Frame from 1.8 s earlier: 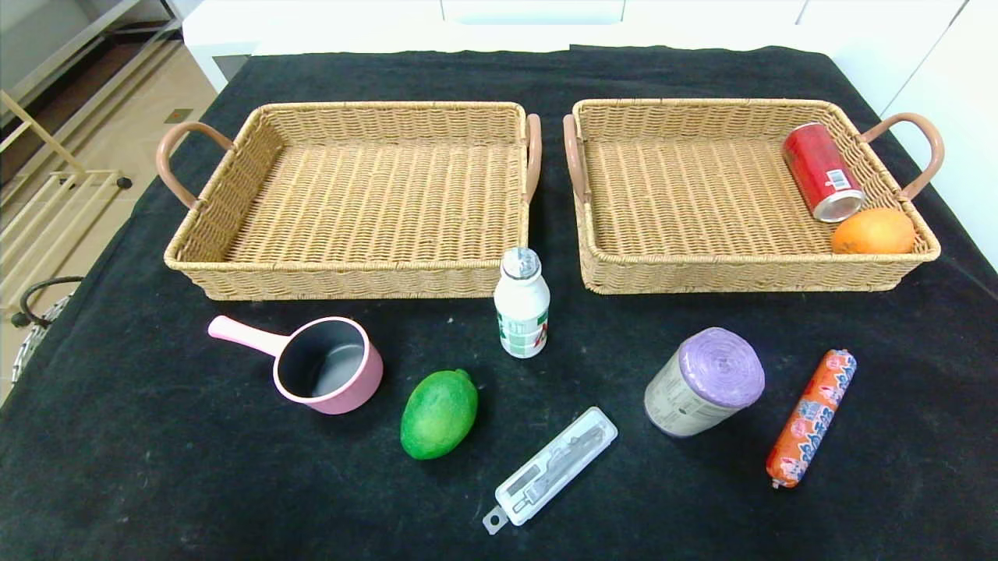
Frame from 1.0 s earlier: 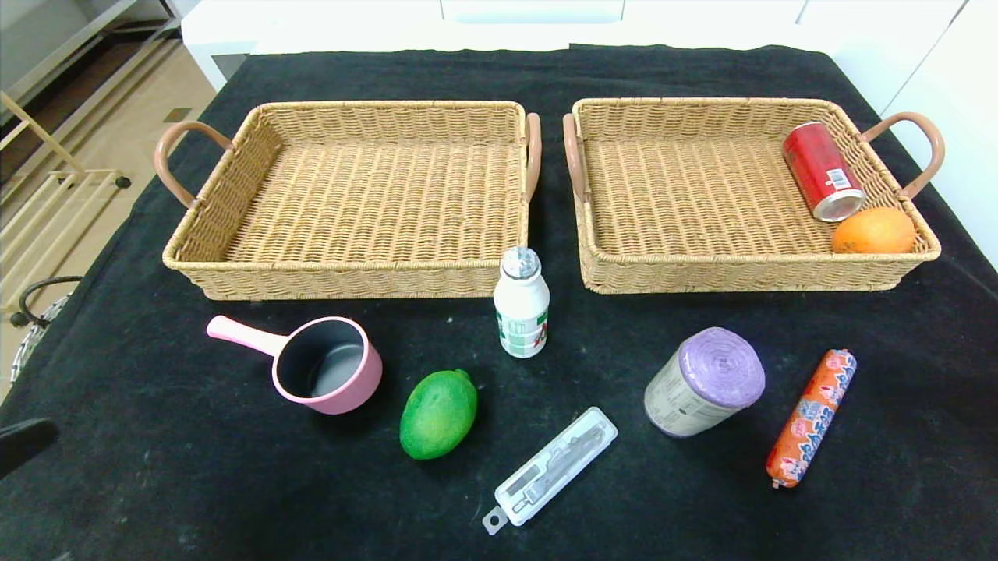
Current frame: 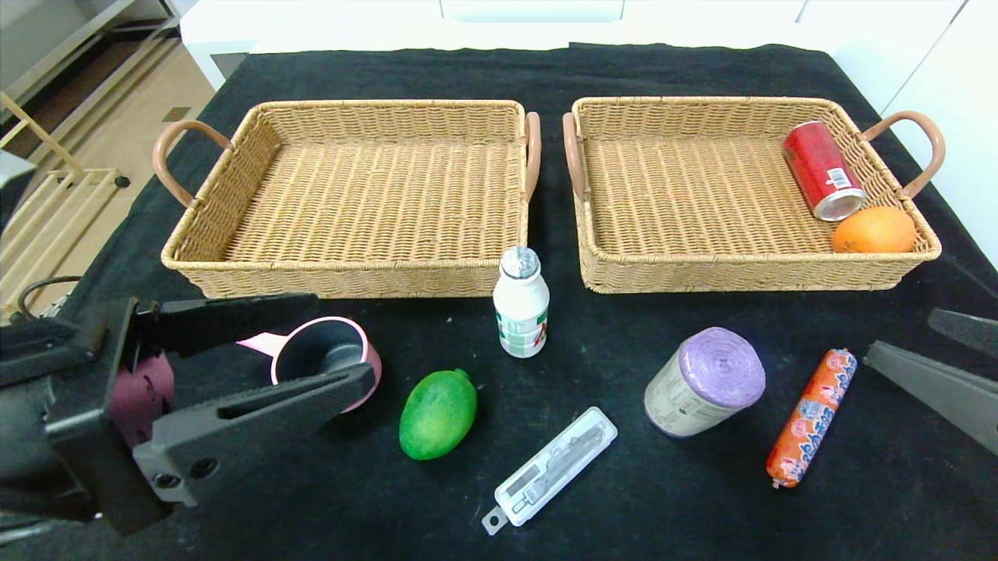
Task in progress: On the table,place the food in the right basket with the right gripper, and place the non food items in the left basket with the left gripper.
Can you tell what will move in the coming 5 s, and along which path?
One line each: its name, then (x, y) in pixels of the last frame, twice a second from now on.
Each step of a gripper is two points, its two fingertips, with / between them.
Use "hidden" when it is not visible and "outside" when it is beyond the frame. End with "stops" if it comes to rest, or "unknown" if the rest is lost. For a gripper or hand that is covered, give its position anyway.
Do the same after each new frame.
robot's left gripper: (320, 303)/(372, 376) (324, 316)/(378, 391) (317, 313)/(375, 383) (319, 317)/(376, 388) (320, 320)/(377, 391) (321, 323)/(378, 396) (321, 324)/(379, 397) stops
robot's right gripper: (878, 362)/(929, 326) (874, 364)/(925, 328) (868, 351)/(951, 335) (879, 357)/(984, 383) (822, 354)/(922, 409) (789, 368)/(881, 427) (769, 380)/(857, 439) (768, 384)/(854, 443) (781, 399)/(833, 435) (796, 414)/(816, 427) (793, 419)/(813, 433)

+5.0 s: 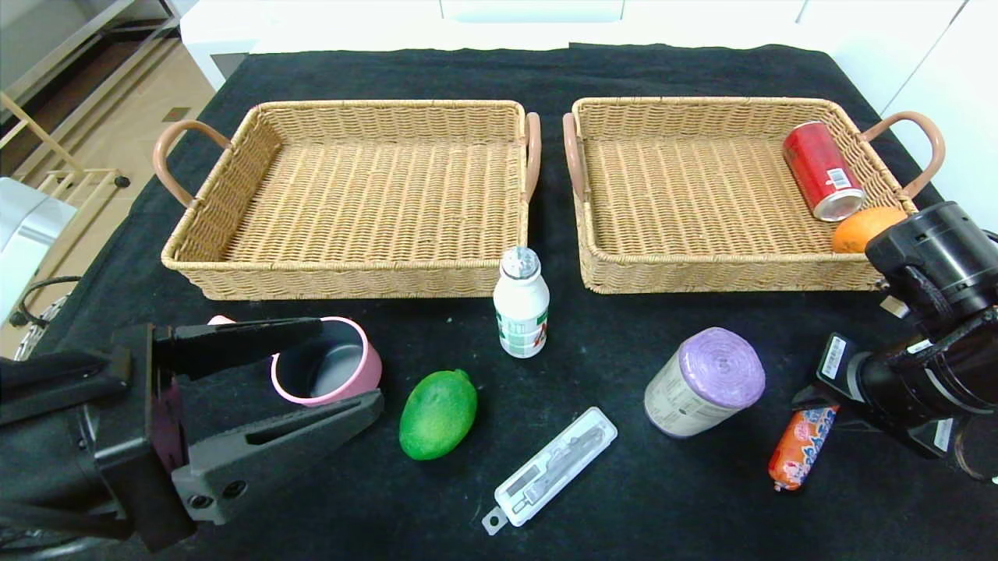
orange wrapped sausage: (814, 419) (825, 412) (852, 355) (849, 277) (834, 205) (795, 181) (764, 180) (732, 184) (683, 169) (675, 166) (672, 166)
robot's right gripper: (793, 419)/(813, 433) (806, 410)/(826, 424) (839, 357)/(860, 370) (835, 260)/(854, 272) (824, 193)/(840, 205) (790, 146)/(803, 158) (762, 156)/(774, 168) (749, 154)/(778, 181) (742, 150)/(787, 190) (743, 176)/(805, 214) (768, 222)/(842, 239)

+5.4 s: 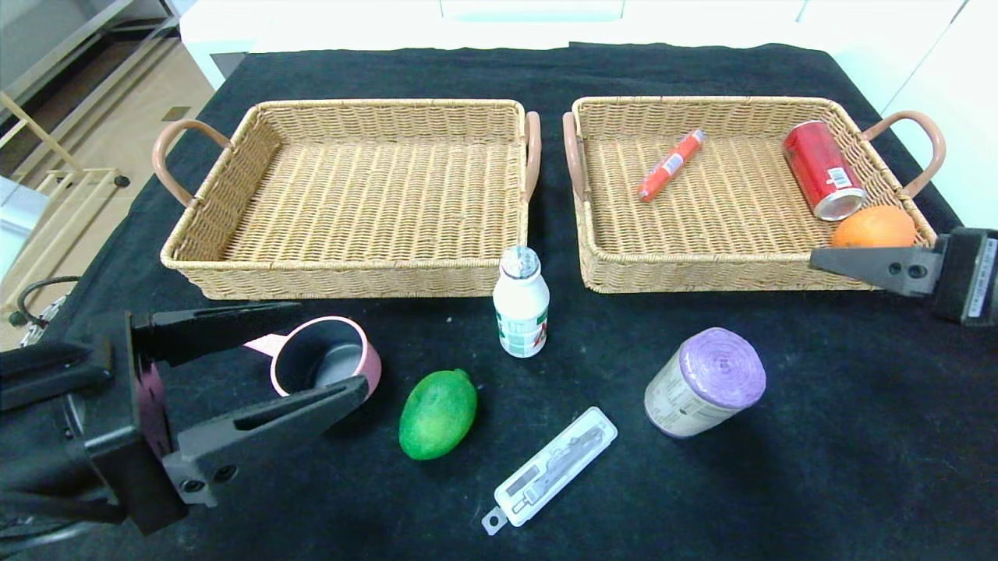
robot's left gripper: (305, 313)/(366, 386) (293, 309)/(352, 388) (288, 307)/(347, 389) (284, 303)/(343, 385) (267, 291)/(324, 376) (248, 278)/(303, 367) stops
robot's right gripper: (813, 261)/(889, 269) (880, 336)/(943, 314) (864, 396)/(918, 343) (758, 364)/(819, 306) (555, 295)/(647, 252) (488, 337)/(582, 283) (486, 334)/(579, 280) (480, 322)/(573, 271) (478, 326)/(567, 276) (469, 315)/(559, 269) (465, 316)/(553, 270)

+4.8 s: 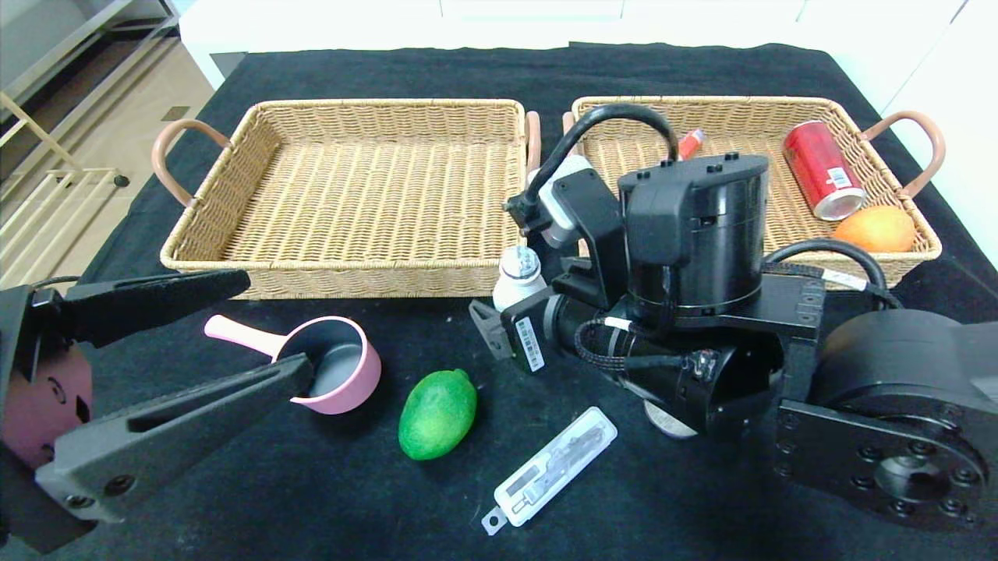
white drink bottle: (521, 304) (521, 304) (522, 302) (522, 302) (527, 291) (560, 247) (622, 180) (642, 158) (633, 168) (630, 176) (626, 182)
robot's right gripper: (467, 315)/(555, 269) (464, 317)/(550, 272) (489, 306)/(534, 283) (492, 306)/(534, 284) (483, 298)/(528, 275) (515, 252)/(565, 232) (594, 170)/(643, 159) (615, 138)/(661, 132) (607, 154)/(649, 149) (602, 166)/(642, 161) (595, 169)/(656, 161)

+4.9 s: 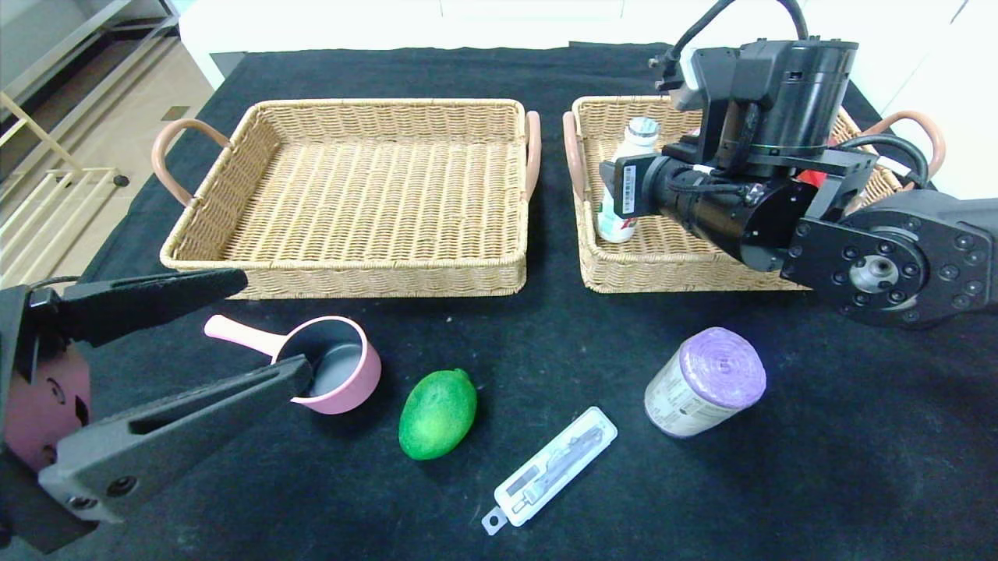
purple roll with white label: (703, 382) (703, 382) (703, 382) (703, 382) (703, 382) (703, 382) (703, 382) (703, 383) (701, 383) (700, 383) (665, 349)
robot's left gripper: (249, 279)/(307, 368) (251, 281)/(309, 369) (252, 282)/(311, 371) (262, 290)/(321, 381) (264, 292)/(323, 383) stops
robot's right gripper: (598, 168)/(654, 161) (597, 171)/(669, 161) (652, 209)/(739, 189) (725, 267)/(828, 252) (681, 314)/(789, 317) (659, 341)/(766, 343) (643, 364)/(744, 366) (635, 384)/(734, 384) (654, 388)/(719, 387) (657, 389)/(717, 389) (657, 381)/(718, 380)

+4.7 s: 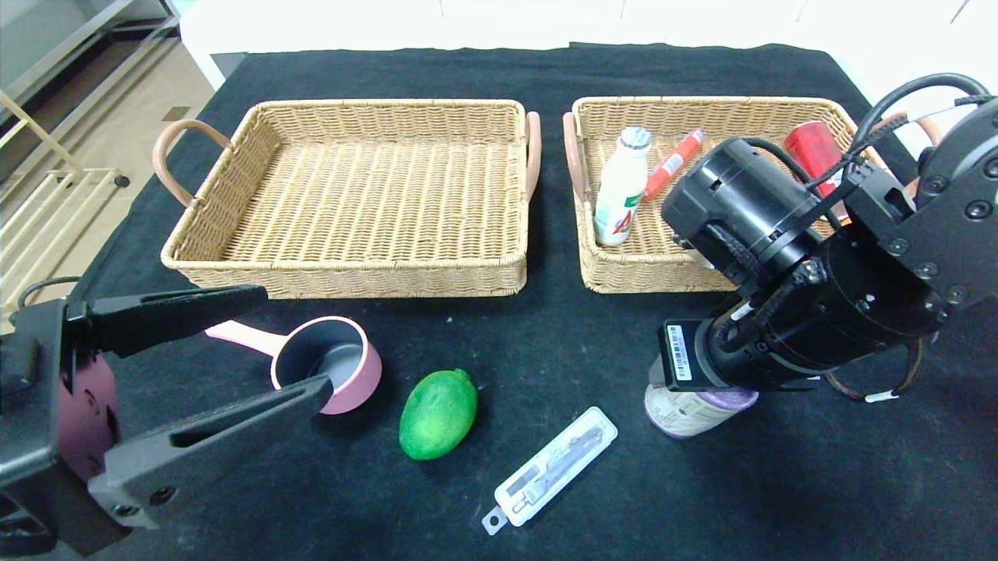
purple roll with white label: (700, 383) (648, 332) (596, 281) (538, 235) (498, 212) (483, 204) stops
robot's right gripper: (657, 390)/(717, 389) (655, 368)/(718, 368) (572, 277)/(632, 282) (489, 219)/(550, 226) (440, 199)/(502, 199) (426, 172)/(486, 173) (422, 191)/(478, 187) (411, 192)/(484, 187) (406, 190)/(494, 184) (423, 221)/(519, 207) (484, 310)/(565, 270)

